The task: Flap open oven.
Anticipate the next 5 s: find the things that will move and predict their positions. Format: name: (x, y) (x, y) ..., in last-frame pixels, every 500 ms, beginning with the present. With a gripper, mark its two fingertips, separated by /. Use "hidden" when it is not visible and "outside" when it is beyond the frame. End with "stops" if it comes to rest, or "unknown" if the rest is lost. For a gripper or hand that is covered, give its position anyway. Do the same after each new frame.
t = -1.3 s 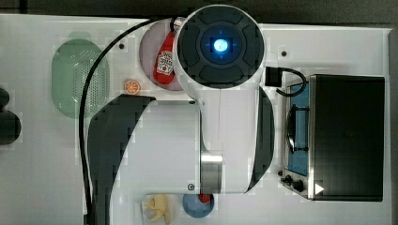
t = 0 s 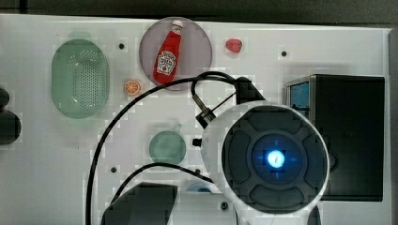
blue oven door with black handle: (298, 129) (298, 129) (298, 129) (298, 129) (298, 129) (298, 129) (298, 129) (293, 129) (281, 128) (267, 127) (265, 126)
gripper: (226, 149)/(217, 136) (239, 153)/(229, 142) (270, 142)/(260, 135) (317, 139)/(305, 135) (317, 143)/(306, 140) (309, 142)/(299, 140) (309, 139)/(299, 138) (301, 133)/(290, 133) (274, 127)/(264, 128) (250, 126)/(242, 127) (241, 131)/(235, 132)

